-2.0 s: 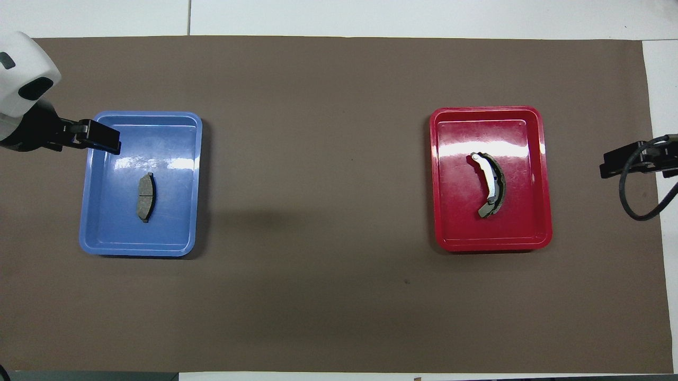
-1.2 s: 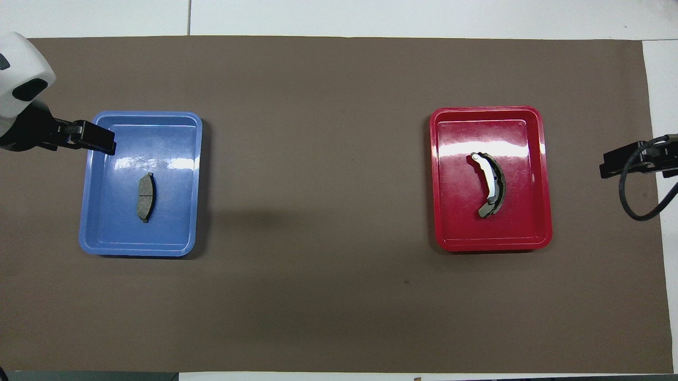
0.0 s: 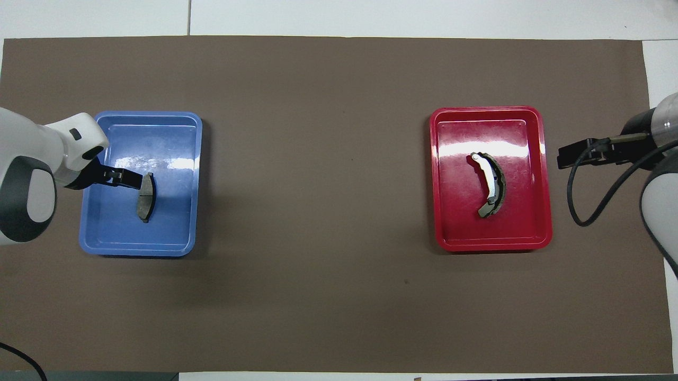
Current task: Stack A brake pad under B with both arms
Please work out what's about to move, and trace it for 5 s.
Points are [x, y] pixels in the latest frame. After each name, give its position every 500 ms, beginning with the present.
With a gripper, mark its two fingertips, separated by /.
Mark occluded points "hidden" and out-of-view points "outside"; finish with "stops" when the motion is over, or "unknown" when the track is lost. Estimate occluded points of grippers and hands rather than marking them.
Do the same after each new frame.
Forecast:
small grey brake pad: [146, 197] [146, 197] [146, 197] [146, 197] [146, 197] [145, 195] [132, 162] [222, 162] [297, 185] hidden hidden
curved silver and dark brake shoe: [489, 184] [489, 184] [489, 184] [489, 184] [489, 184] [489, 184] [489, 184] [489, 184] [493, 176] [496, 169] [498, 163]
robot's left gripper: [136, 183]/[95, 178] [156, 203]/[119, 199] [158, 203]/[122, 199] [158, 203]/[129, 200] [151, 201]/[135, 200] [150, 199]/[134, 198] [139, 167]/[121, 166] [229, 161]/[211, 162] [304, 187]/[286, 189] [343, 194]/[327, 197] [353, 193]/[337, 196]
robot's right gripper: [609, 160]/[556, 164] [559, 161]/[516, 163] [538, 167]/[498, 170] [521, 173]/[486, 176] [513, 176]/[480, 178] [509, 179]/[478, 181] [506, 183]/[481, 185] [501, 184]/[485, 185] [505, 174]/[489, 176] [509, 165]/[492, 167] [512, 161]/[494, 164]

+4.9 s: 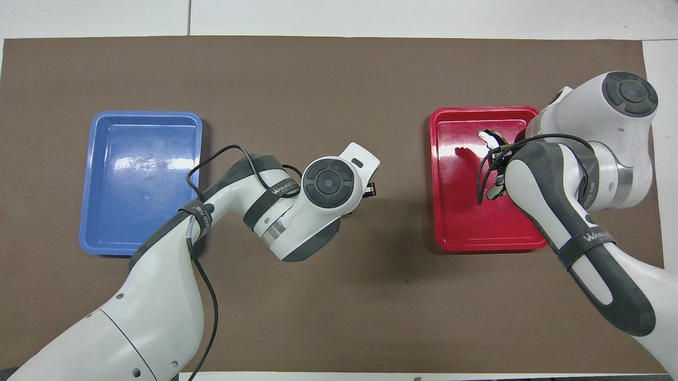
curved silver and dark brake shoe: [498, 164] [497, 162] [493, 162] [490, 162] [452, 161] [389, 164] [349, 177] [349, 185] [348, 190] [346, 195] [342, 199]
robot's left gripper: [351, 192]/[335, 194] [354, 196]/[338, 198] [355, 195]/[336, 197] [348, 169]/[320, 174] [317, 152]/[275, 157] [200, 134]/[145, 136] [100, 139]/[44, 139] [110, 152]/[55, 151] [104, 155]/[47, 154] [114, 157]/[58, 157] [112, 158]/[56, 159]
robot's right gripper: [511, 163]/[493, 166] [510, 160]/[493, 163] [510, 159]/[492, 162] [505, 160]/[487, 163] [476, 153]/[458, 158] [401, 165]/[383, 168] [362, 176]/[344, 177] [364, 183]/[348, 185] [362, 187]/[346, 190] [361, 190]/[345, 193] [356, 197]/[340, 200]

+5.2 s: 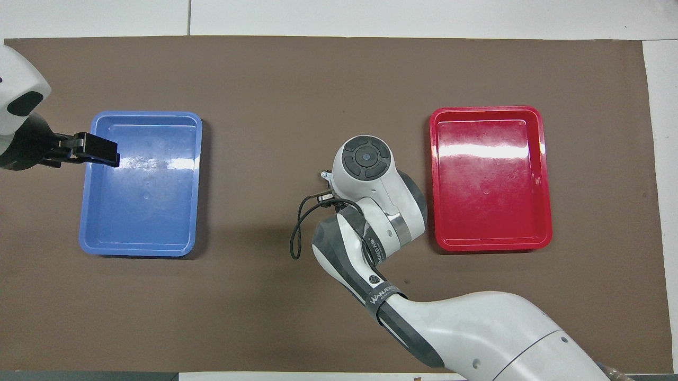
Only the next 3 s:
robot's right gripper: [356, 197]/[337, 202] [374, 183]/[336, 190] [479, 154]/[435, 152] [597, 160]/[545, 155] [644, 177]/[588, 174] [648, 182]/[592, 178] [655, 184]/[599, 179]

